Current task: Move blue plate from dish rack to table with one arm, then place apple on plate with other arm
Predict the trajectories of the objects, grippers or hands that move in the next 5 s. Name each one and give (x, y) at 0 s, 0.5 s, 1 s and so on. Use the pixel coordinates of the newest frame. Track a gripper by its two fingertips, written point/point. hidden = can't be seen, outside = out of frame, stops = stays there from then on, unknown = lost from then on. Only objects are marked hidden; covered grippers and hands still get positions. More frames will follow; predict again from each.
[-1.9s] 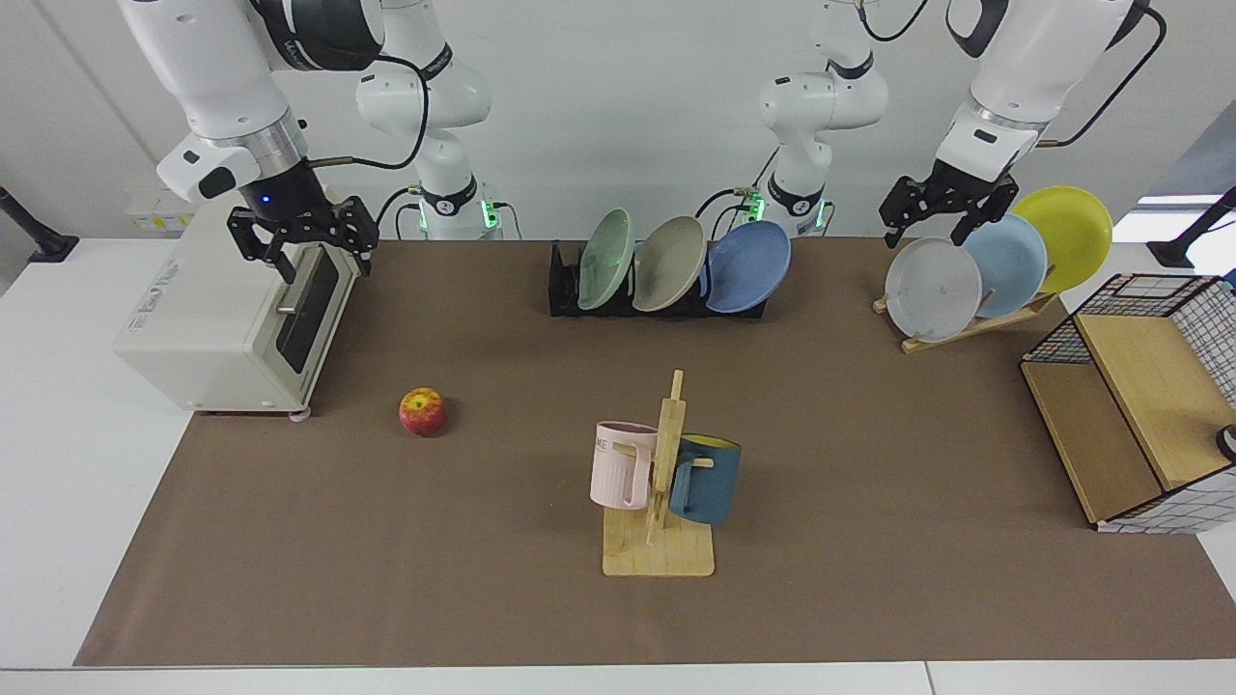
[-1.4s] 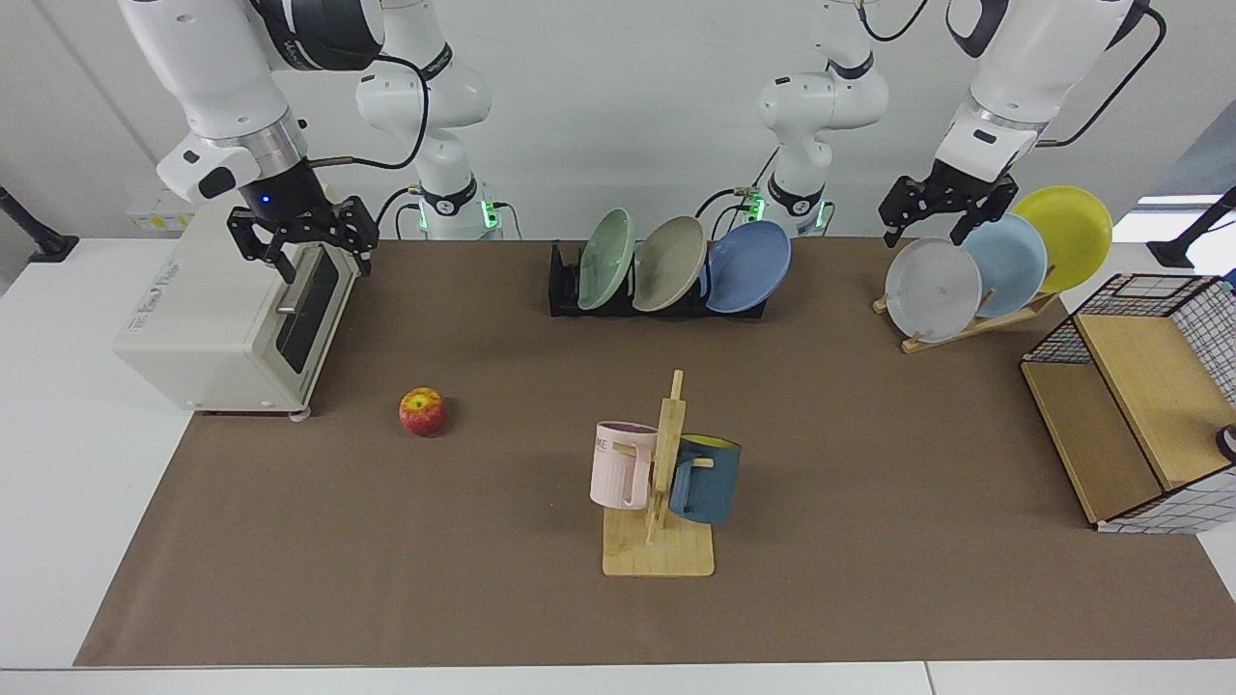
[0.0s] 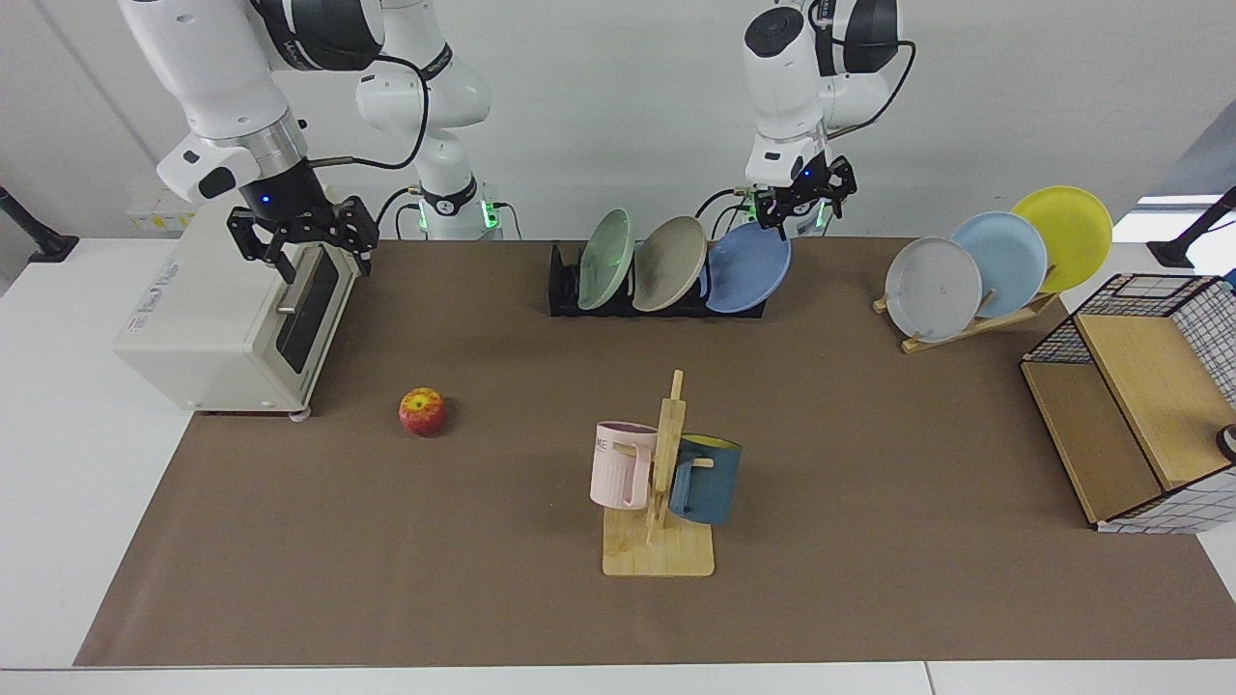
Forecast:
blue plate: (747, 266) (747, 266) (747, 266) (747, 266) (750, 263) (760, 273) (746, 332) (664, 364) (638, 379) stops
robot's left gripper: (784, 238)/(835, 217) (774, 252)/(821, 232) (765, 252)/(808, 235) (779, 247)/(784, 245) (779, 231)/(783, 229) (803, 223)/(808, 221) (777, 313)/(782, 312) (676, 350)/(680, 349) (680, 357)/(684, 356) (681, 363)/(721, 356) (751, 359)/(803, 347)
robot's right gripper: (295, 280)/(366, 274) (295, 280)/(366, 274) (295, 280)/(366, 274) (295, 280)/(366, 274) (295, 280)/(366, 274) (318, 287)/(386, 279) (358, 338)/(418, 330) (374, 390)/(431, 384) (382, 406)/(437, 403) (393, 418)/(446, 415) (402, 421)/(440, 419)

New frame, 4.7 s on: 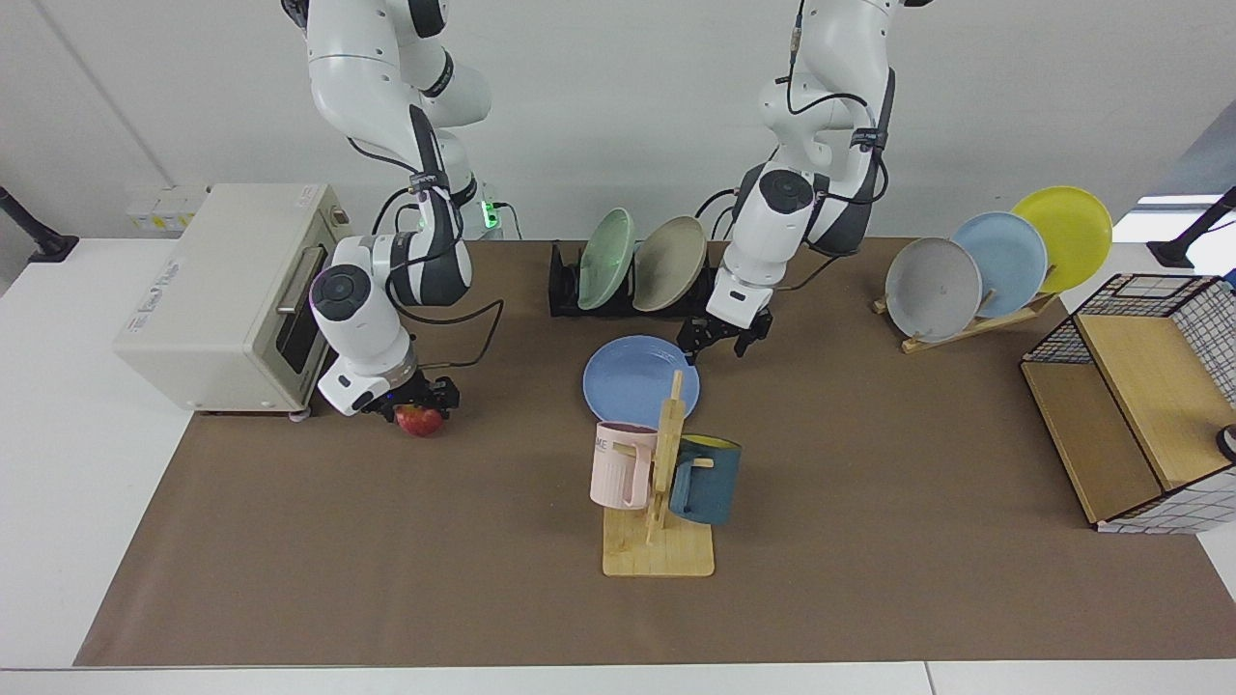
red apple: (419, 411) (411, 414) (407, 393) (494, 368) (581, 346) (624, 353) (633, 357) (637, 367) stops
robot's left gripper: (704, 363)/(751, 354) (798, 341)/(854, 331) (878, 314)/(938, 309) (912, 306)/(973, 300) (937, 279)/(1001, 273) stops
robot's right gripper: (396, 419)/(445, 416) (401, 423)/(439, 420) (394, 402)/(436, 398) (465, 378)/(506, 377) (564, 352)/(604, 355) (616, 361)/(653, 365) (617, 373)/(653, 378) (613, 366)/(664, 372) (562, 356)/(620, 355) (448, 354)/(512, 344) (329, 361)/(397, 349)

